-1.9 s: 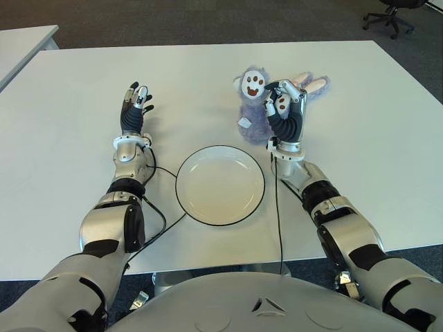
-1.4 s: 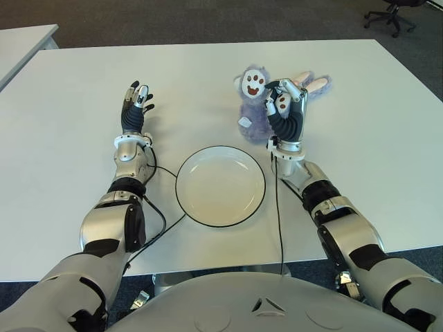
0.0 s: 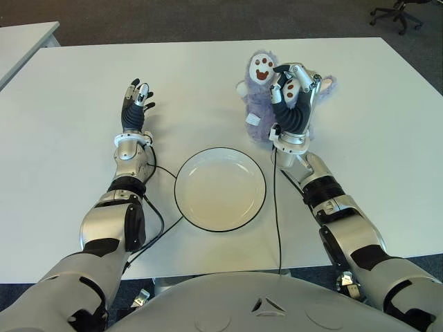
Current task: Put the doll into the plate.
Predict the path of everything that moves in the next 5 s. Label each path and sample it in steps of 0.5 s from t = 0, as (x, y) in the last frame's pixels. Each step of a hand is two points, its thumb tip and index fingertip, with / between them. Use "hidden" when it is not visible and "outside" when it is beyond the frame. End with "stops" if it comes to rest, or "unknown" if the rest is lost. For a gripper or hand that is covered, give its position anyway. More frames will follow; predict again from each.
purple plush rabbit doll: (278, 101) (280, 99) (281, 98) (283, 96) (289, 89) (296, 79) (305, 66) (303, 62) (300, 59) (278, 61) (260, 73)
right robot hand: (282, 75)/(273, 69) (285, 71)/(277, 65) (288, 67)/(280, 60) (291, 63)/(284, 55) (296, 52)/(288, 44) (302, 38)/(293, 29) (310, 15)/(301, 6) (305, 8)/(296, 2) (297, 4)/(289, 0) (270, 9)/(257, 0) (246, 30)/(232, 28)

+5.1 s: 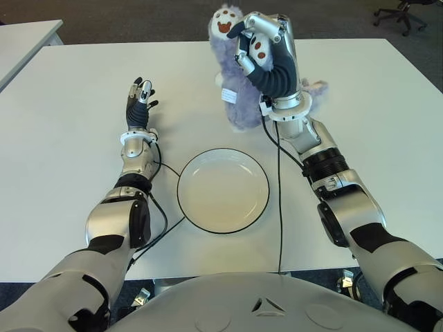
purple plush rabbit doll: (255, 76) (251, 78) (255, 84) (252, 82) (258, 112) (253, 142) (252, 142) (251, 141) (251, 140) (247, 139) (243, 137)
white plate with dark rim: (221, 190) (221, 190) (221, 190) (221, 190) (221, 190) (219, 192) (221, 190) (221, 190) (221, 190) (223, 189) (228, 184)
left robot hand: (149, 82)/(141, 78) (147, 81)/(142, 78) (154, 83)/(143, 78) (155, 84)/(145, 79) (154, 82)/(145, 78) (156, 83)/(145, 78) (158, 84)/(146, 79) (159, 84)/(146, 79) stops
right robot hand: (242, 37)/(227, 35) (240, 43)/(226, 43) (253, 53)/(237, 50) (253, 47)/(237, 44) (254, 77)/(239, 78) (247, 100)/(235, 98) (243, 99)/(230, 97) (233, 109)/(221, 107) (222, 119)/(211, 118) (209, 125)/(198, 126) (204, 127)/(192, 128)

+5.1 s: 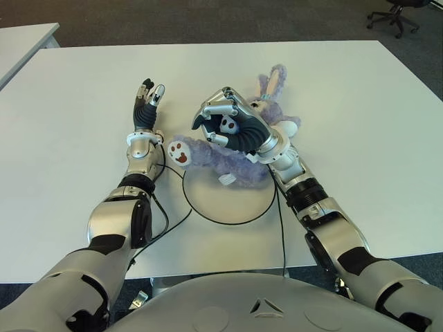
purple plush rabbit doll: (243, 136) (242, 136) (240, 137) (239, 137) (239, 135) (241, 131) (244, 128) stops
white plate with dark rim: (229, 183) (229, 178) (227, 179) (226, 181) (226, 180) (227, 175) (228, 172) stops
left robot hand: (162, 85)/(149, 80) (163, 86)/(148, 80) (163, 87)/(148, 80) (163, 86)/(149, 80) (163, 86)/(150, 80) (164, 87)/(150, 80) (161, 85)/(150, 76) (151, 79)/(152, 68) (144, 81)/(154, 62) (152, 85)/(155, 63) (167, 82)/(154, 63)
right robot hand: (204, 127)/(192, 128) (201, 125)/(190, 127) (197, 129)/(187, 131) (194, 134)/(184, 136) (191, 139)/(180, 138) (188, 152)/(173, 132) (187, 163)/(167, 125) (190, 172)/(166, 116) (192, 176)/(165, 113) (196, 175)/(167, 113) (202, 161)/(174, 99)

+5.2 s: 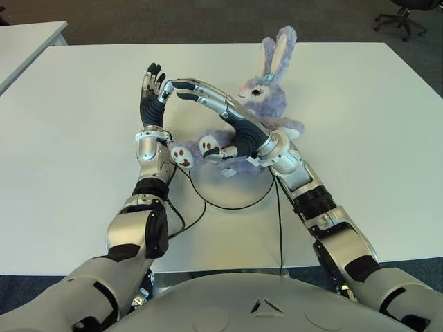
white plate with dark rim: (231, 170) (224, 169) (221, 171) (224, 173) stops
left robot hand: (172, 82)/(154, 64) (179, 88)/(159, 74) (175, 90)/(159, 81) (172, 88)/(156, 79) (169, 85)/(156, 79) stops
right robot hand: (204, 156)/(176, 95) (220, 144)/(194, 71) (226, 134)/(203, 61) (226, 133)/(203, 62) (226, 133)/(204, 67) (221, 127)/(198, 74) (213, 121)/(198, 103) (204, 133)/(199, 136) (199, 149)/(195, 151) (196, 159)/(193, 160) (194, 169)/(192, 168)

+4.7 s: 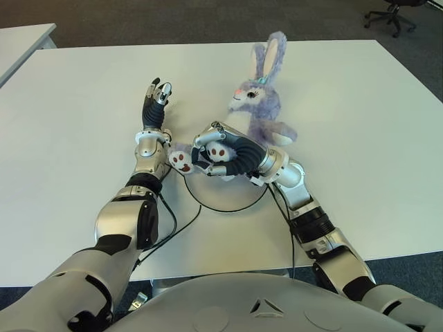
purple plush rabbit doll: (243, 129) (241, 129) (240, 129) (237, 129) (235, 129) (234, 129) (233, 129) (232, 130) (231, 131) stops
right robot hand: (195, 164)/(192, 164) (193, 173)/(192, 172) (191, 182)/(191, 179) (188, 190)/(188, 185) (187, 190)/(184, 189) (185, 186)/(179, 192) (184, 185)/(177, 193) (182, 187)/(175, 195) (181, 188)/(174, 196) stops

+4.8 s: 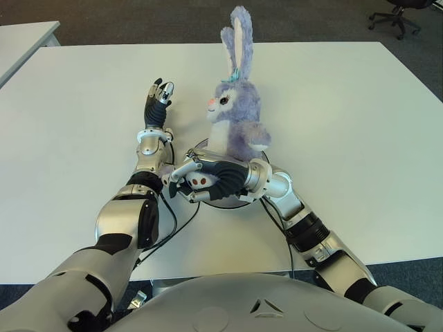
left robot hand: (172, 83)/(161, 80) (172, 83)/(161, 80) (172, 83)/(161, 80) (171, 83)/(160, 80) (170, 83)/(159, 80) (169, 82)/(159, 79) (168, 82)/(159, 79) (170, 82)/(161, 78) (176, 85)/(170, 78) (182, 87)/(172, 79) (174, 83)/(162, 79)
right robot hand: (179, 189)/(172, 197) (179, 187)/(171, 196) (179, 187)/(171, 196) (178, 186)/(168, 185) (177, 196)/(156, 167) (184, 203)/(149, 151) (192, 205)/(150, 146) (199, 206)/(154, 145) (211, 191)/(165, 131) (234, 175)/(182, 108) (264, 155)/(200, 92)

